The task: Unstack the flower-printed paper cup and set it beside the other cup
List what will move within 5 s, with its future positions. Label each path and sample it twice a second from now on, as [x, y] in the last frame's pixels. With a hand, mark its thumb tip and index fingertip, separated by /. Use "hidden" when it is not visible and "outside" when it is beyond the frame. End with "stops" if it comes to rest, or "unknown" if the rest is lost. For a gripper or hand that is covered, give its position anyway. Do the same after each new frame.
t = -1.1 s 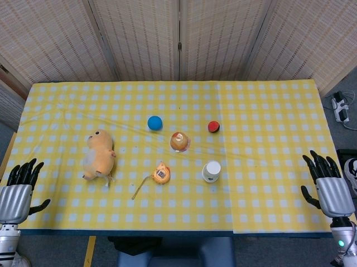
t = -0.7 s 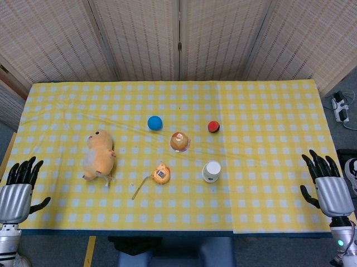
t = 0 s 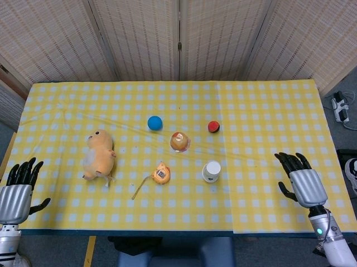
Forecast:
white flower-printed paper cup: [211, 171] [211, 171] [211, 171] [211, 171] [211, 171] [211, 171] [211, 170] [217, 161] [235, 158] [239, 164] [233, 171]
right robot hand: [280, 183]/[276, 155] [249, 181]/[239, 156] [225, 180]/[211, 157] [220, 179]/[206, 157] [219, 177]/[206, 159] [218, 175]/[207, 160] [218, 174]/[208, 160] [225, 167]/[216, 151] [243, 165]/[235, 148] [247, 170]/[240, 154] [240, 176]/[233, 161]

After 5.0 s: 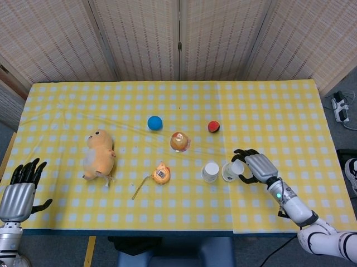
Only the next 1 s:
right robot hand: [240, 176]/[233, 161] [238, 176]/[229, 152] [257, 169]/[252, 140]

